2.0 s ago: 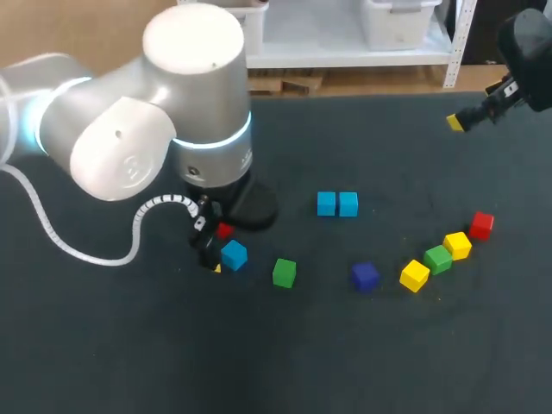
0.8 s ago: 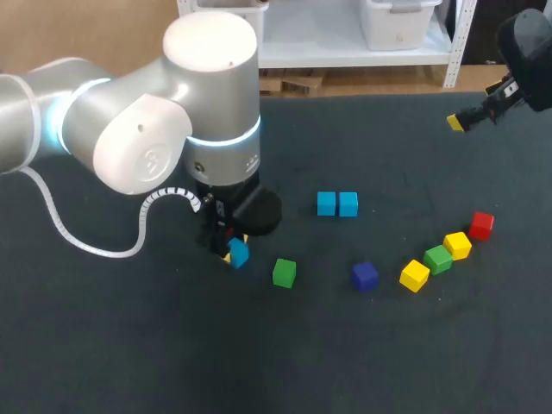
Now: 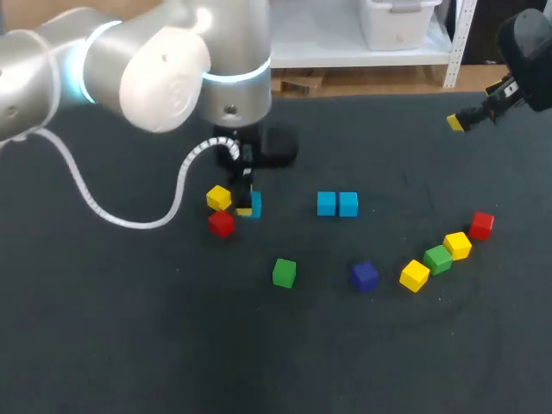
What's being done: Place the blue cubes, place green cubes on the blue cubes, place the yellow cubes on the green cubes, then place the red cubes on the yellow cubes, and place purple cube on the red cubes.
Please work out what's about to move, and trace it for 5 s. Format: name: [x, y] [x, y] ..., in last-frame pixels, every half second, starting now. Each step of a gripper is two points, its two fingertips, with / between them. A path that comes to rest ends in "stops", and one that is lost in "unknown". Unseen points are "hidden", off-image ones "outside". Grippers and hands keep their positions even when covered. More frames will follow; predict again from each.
light blue cube: [251, 205] [279, 190] [296, 196] [298, 198] [301, 200] [303, 201] stops
robot's left gripper: [246, 197]/[245, 210] [275, 183]/[275, 195] [291, 189]/[291, 201] [296, 196]/[296, 209] [299, 194]/[299, 207] [299, 195]/[298, 208] [298, 196]/[298, 208] [299, 196]/[299, 208] [299, 193]/[299, 215] [285, 167]/[292, 201] [281, 177]/[278, 217]

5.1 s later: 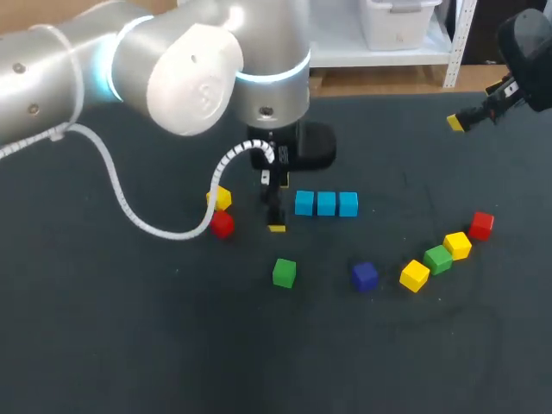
green cube: [284, 273] [284, 273] [284, 273] [284, 273] [285, 270] [289, 258] [297, 232] [305, 205] [309, 194] [311, 192] [313, 190]
robot's left gripper: [282, 185]/[278, 225] [286, 215]/[284, 261] [284, 239]/[278, 287] [288, 249]/[279, 294] [283, 250]/[277, 285] [284, 257]/[281, 274] [279, 227]/[279, 242] [291, 194]/[292, 209] [315, 180]/[315, 195] [313, 179]/[313, 193] [309, 179]/[310, 193]

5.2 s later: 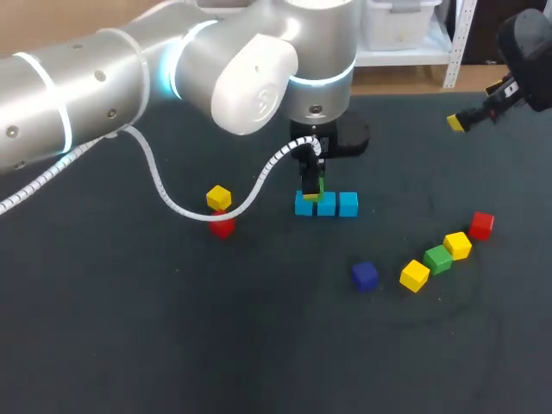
robot's left gripper: [309, 180]/[310, 194] [308, 182]/[309, 195] [308, 181]/[309, 199] [301, 155]/[310, 193] [258, 122]/[278, 158] [192, 110]/[225, 140] [133, 98]/[175, 123] [107, 97]/[152, 118] [101, 99]/[144, 117] stops
robot's right gripper: [454, 124]/[489, 96] [454, 124]/[489, 96] [454, 124]/[489, 96] [454, 124]/[489, 96] [454, 124]/[489, 96] [454, 124]/[489, 96] [454, 124]/[489, 96] [454, 124]/[489, 96] [454, 124]/[489, 96] [454, 124]/[489, 96] [433, 168]/[456, 129]

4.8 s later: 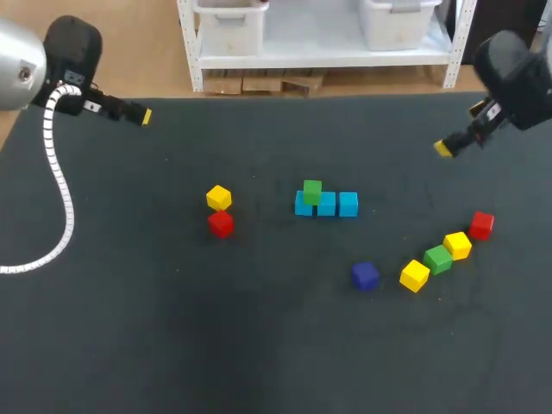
green cube: [437, 260] [437, 260] [437, 260] [437, 260] [439, 255] [440, 248] [435, 236] [401, 198] [369, 183] [350, 190] [345, 195]
robot's right gripper: [443, 148]/[474, 116] [434, 208]/[442, 162] [456, 279]/[440, 231] [457, 281]/[433, 235] [457, 280]/[434, 238] [445, 264]/[437, 249] [443, 242]/[438, 227] [415, 200]/[411, 186] [377, 190]/[375, 177] [356, 196]/[354, 184] [350, 201]/[349, 188]

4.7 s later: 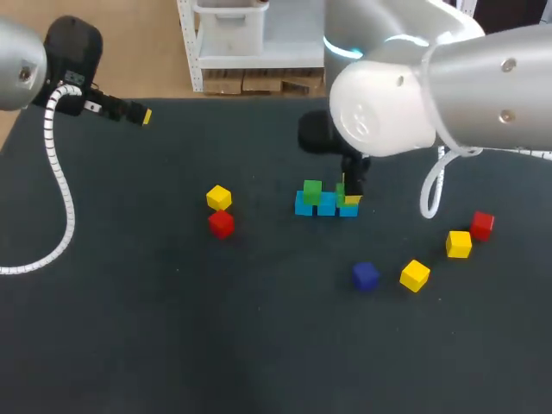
robot's right gripper: [352, 201]/[350, 188] [350, 200]/[348, 187] [349, 201]/[347, 188] [348, 201]/[346, 188] [347, 200]/[346, 187] [349, 209]/[346, 180] [349, 212]/[346, 176] [349, 213]/[346, 177] [348, 210]/[346, 175] [346, 200]/[345, 181] [346, 208]/[345, 176]

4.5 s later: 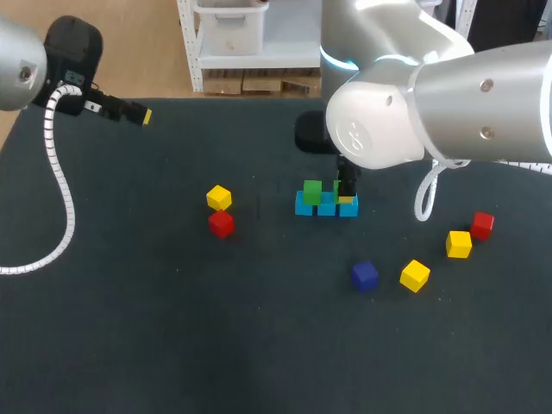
yellow cube: [415, 276] [415, 276] [415, 276] [415, 276] [415, 276] [415, 276] [415, 276] [408, 248] [400, 212] [392, 177] [365, 174]
robot's right gripper: [346, 200]/[345, 181] [346, 208]/[345, 176] [358, 199]/[363, 164] [374, 218]/[385, 180] [386, 234]/[404, 197] [396, 258]/[416, 218] [408, 283]/[427, 247] [413, 282]/[422, 264] [418, 246]/[422, 232] [392, 185]/[391, 169] [351, 181]/[349, 166]

